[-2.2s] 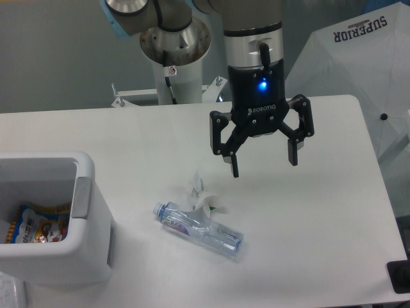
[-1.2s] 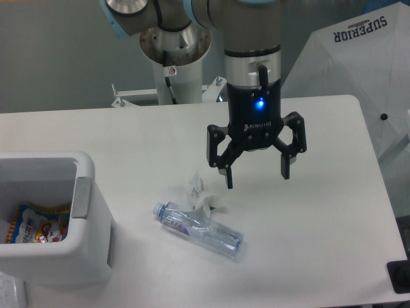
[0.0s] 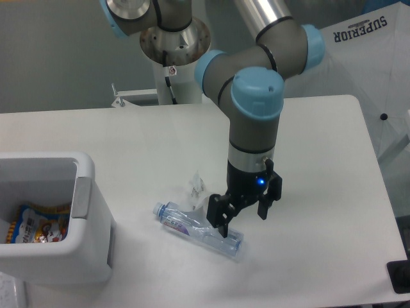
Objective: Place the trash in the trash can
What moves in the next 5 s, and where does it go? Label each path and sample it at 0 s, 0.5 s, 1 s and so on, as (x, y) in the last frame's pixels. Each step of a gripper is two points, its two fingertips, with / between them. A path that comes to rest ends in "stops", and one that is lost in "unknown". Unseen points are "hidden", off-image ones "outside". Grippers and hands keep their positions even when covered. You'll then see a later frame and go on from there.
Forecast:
crumpled white plastic wrapper: (202, 198) (202, 198) (202, 198) (202, 198) (202, 198) (202, 198) (201, 198) (199, 198) (195, 199) (192, 199) (192, 199)
gripper: (260, 218)/(224, 234) (265, 226)/(235, 248) (261, 229)/(237, 255) (257, 227)/(238, 256) (250, 233)/(230, 261) (245, 235)/(225, 262) (242, 237)/(224, 262) (241, 240)/(225, 260) (240, 241)/(226, 259) (241, 242)/(226, 261) (252, 247)/(237, 267)

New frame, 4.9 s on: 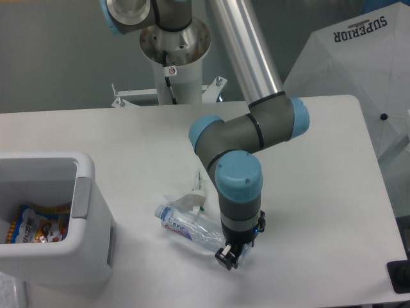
clear plastic bottle: (202, 234) (209, 230) (215, 227) (202, 222) (158, 216) (105, 211) (60, 213) (27, 222) (17, 232) stops
gripper: (249, 245)/(233, 265) (272, 248)/(250, 268) (290, 235)/(258, 253) (248, 249)/(206, 262) (210, 232)/(163, 243) (158, 228)/(108, 237) (82, 240)/(31, 243) (54, 247)/(0, 249) (76, 241)/(6, 245) (150, 244)/(86, 253) (198, 237)/(145, 243)

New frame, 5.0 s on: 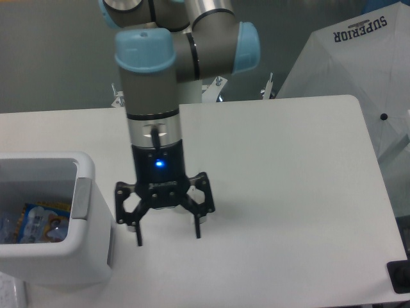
crumpled white plastic wrapper: (192, 199) (192, 199) (192, 199) (192, 199) (192, 199) (192, 201) (194, 206) (193, 212) (185, 227) (178, 244) (169, 266)
gripper: (198, 237)/(145, 243) (228, 216)/(183, 216) (219, 211)/(185, 199) (215, 202)/(189, 185) (212, 201)/(187, 183) (208, 203)/(186, 187) (206, 205)/(190, 194) (199, 202)/(195, 199) (193, 208)/(190, 206) (190, 237)/(185, 236) (190, 250)/(183, 249)

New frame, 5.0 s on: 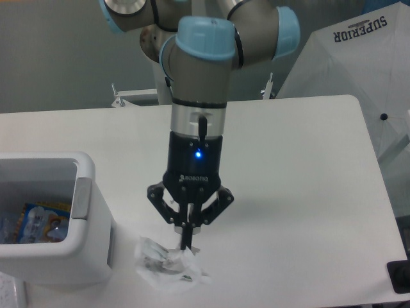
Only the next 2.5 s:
crumpled white plastic wrapper: (169, 266) (94, 235) (53, 220) (56, 213) (73, 209) (74, 209)
gripper: (190, 250)/(183, 249) (119, 215)/(112, 214) (53, 204)/(46, 202) (53, 183)/(36, 176) (91, 189)/(38, 166) (184, 175)/(123, 162)

